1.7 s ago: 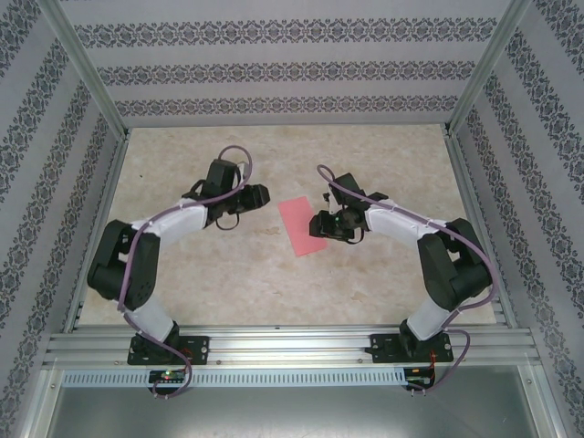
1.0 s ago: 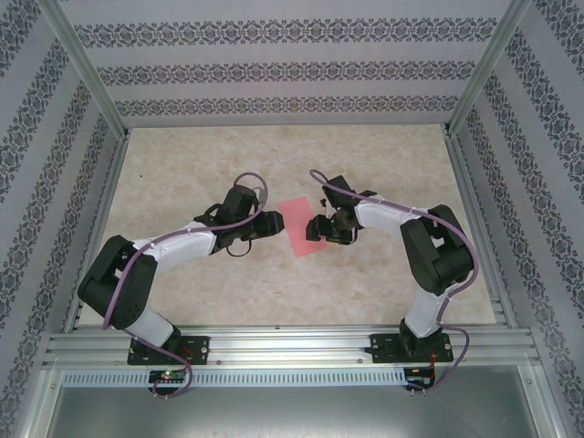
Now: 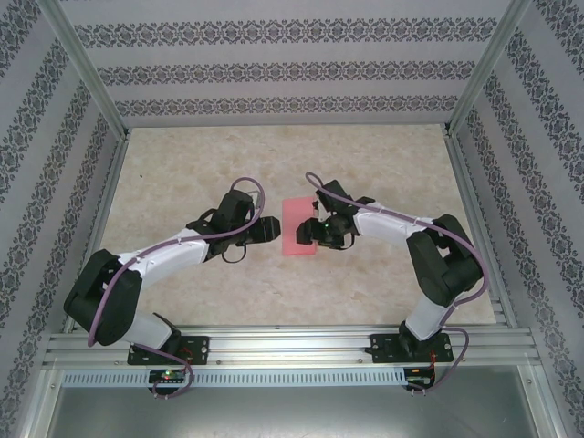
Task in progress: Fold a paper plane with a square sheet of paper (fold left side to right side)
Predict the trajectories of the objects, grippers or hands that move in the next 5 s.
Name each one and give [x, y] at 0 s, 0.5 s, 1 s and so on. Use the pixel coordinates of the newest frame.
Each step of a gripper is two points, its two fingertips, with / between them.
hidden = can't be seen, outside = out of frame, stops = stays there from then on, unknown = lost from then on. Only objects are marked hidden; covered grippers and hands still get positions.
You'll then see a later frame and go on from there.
robot's left gripper: [264, 230]/[278, 228] [264, 237]/[277, 235] [279, 248]/[287, 247] [283, 252]/[290, 251] [283, 251]/[289, 250] [282, 252]/[288, 251] [282, 252]/[287, 251] [282, 252]/[287, 251] [282, 252]/[287, 251] [282, 251]/[287, 250] [288, 208]/[293, 206]
robot's right gripper: [299, 242]/[316, 245] [301, 234]/[318, 240] [302, 235]/[320, 241] [304, 233]/[322, 240] [303, 233]/[320, 240] [299, 222]/[316, 229] [296, 211]/[313, 216] [294, 214]/[311, 219] [291, 222]/[309, 228] [300, 221]/[319, 228] [308, 229]/[327, 236]

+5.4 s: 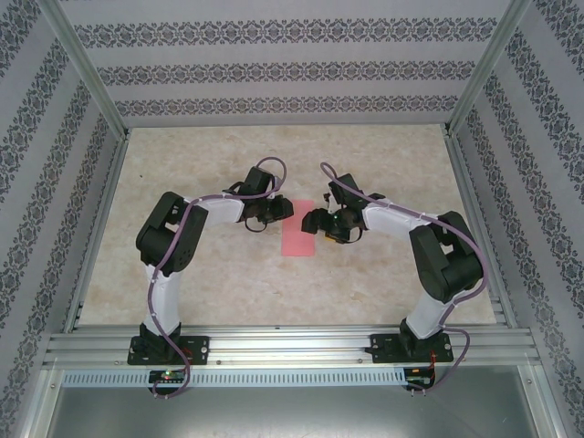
robot's left gripper: [286, 214]/[291, 212] [286, 215]/[291, 213] [286, 215]/[291, 213] [286, 214]/[291, 213] [286, 215]/[291, 213] [285, 216]/[290, 214] [274, 214]/[286, 214] [292, 241]/[311, 251] [298, 237]/[319, 250] [302, 247]/[310, 253] [306, 246]/[306, 247]
robot's right gripper: [304, 231]/[323, 238] [299, 237]/[318, 245] [296, 239]/[314, 247] [295, 240]/[312, 249] [294, 235]/[311, 244] [298, 223]/[310, 233] [297, 218]/[305, 225] stops

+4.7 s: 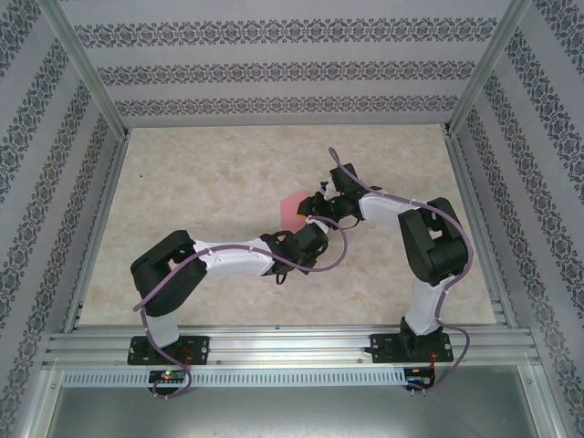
robot's left gripper: [303, 248]/[308, 251] [306, 246]/[306, 247] [298, 248]/[299, 248] [292, 244]/[293, 244] [288, 239]/[289, 239] [285, 237]/[286, 237] [285, 233]/[286, 233] [290, 233]/[290, 233] [283, 238]/[284, 238] [283, 233]/[284, 233] [282, 233]/[282, 233]
robot's right gripper: [296, 216]/[304, 223] [296, 217]/[305, 224] [312, 196]/[325, 208] [315, 234]/[318, 237] [309, 249]/[310, 250] stops

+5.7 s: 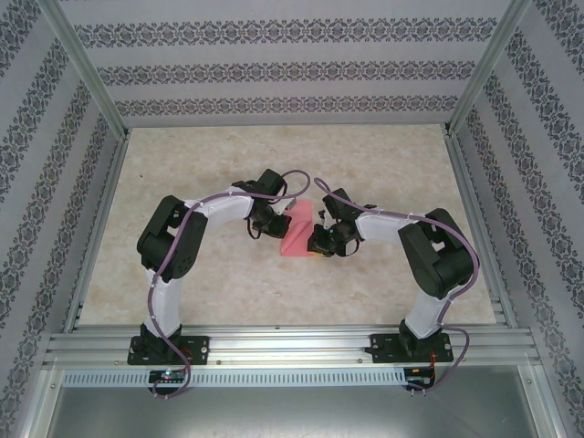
robot's left gripper: [282, 234]/[282, 235] [282, 235]/[283, 235] [282, 235]/[283, 235] [282, 235]/[283, 235] [282, 235]/[283, 235] [282, 235]/[283, 235] [282, 235]/[282, 235] [281, 234]/[283, 234] [274, 231]/[280, 232] [288, 247]/[294, 247] [287, 250]/[293, 250]
robot's right gripper: [309, 252]/[311, 253] [309, 252]/[311, 253] [307, 246]/[311, 248] [298, 232]/[299, 233] [292, 231]/[294, 232] [293, 234]/[295, 235] stops

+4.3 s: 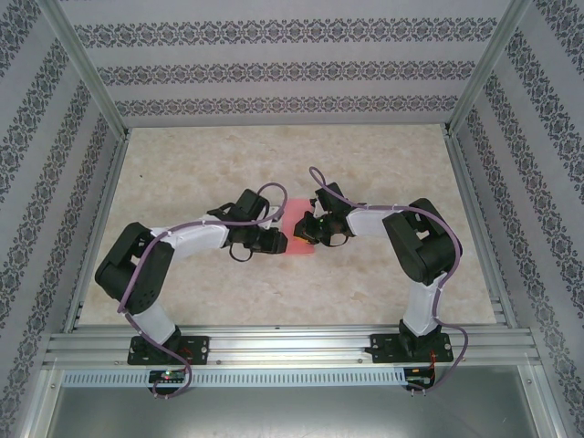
robot's right gripper: [294, 237]/[296, 238] [294, 237]/[296, 238] [294, 237]/[296, 238] [294, 236]/[296, 237] [290, 238]/[290, 238] [291, 241]/[292, 241] [293, 240]/[294, 240] [302, 231]/[303, 232] [316, 220]/[317, 220] [298, 231]/[299, 232] [297, 235]/[298, 235]

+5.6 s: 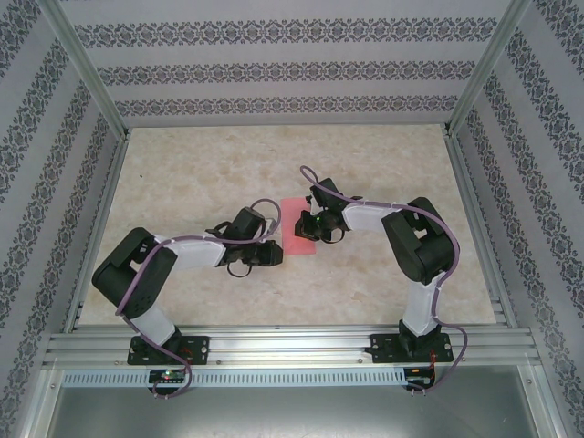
robot's left gripper: [277, 259]/[281, 259] [287, 247]/[290, 247] [286, 251]/[289, 251] [286, 251]/[289, 251] [286, 251]/[288, 251] [285, 251]/[288, 251] [285, 251]/[289, 250] [275, 233]/[287, 231] [283, 229]/[291, 228] [280, 228]/[281, 227] [278, 228]/[280, 228]
robot's right gripper: [296, 235]/[298, 235] [296, 235]/[298, 235] [296, 235]/[297, 236] [291, 243]/[293, 243] [291, 243]/[292, 244] [298, 235]/[299, 236] [315, 218]/[318, 220] [318, 221]/[334, 229] [311, 220]/[331, 229] [299, 223]/[314, 230] [288, 221]/[298, 227]

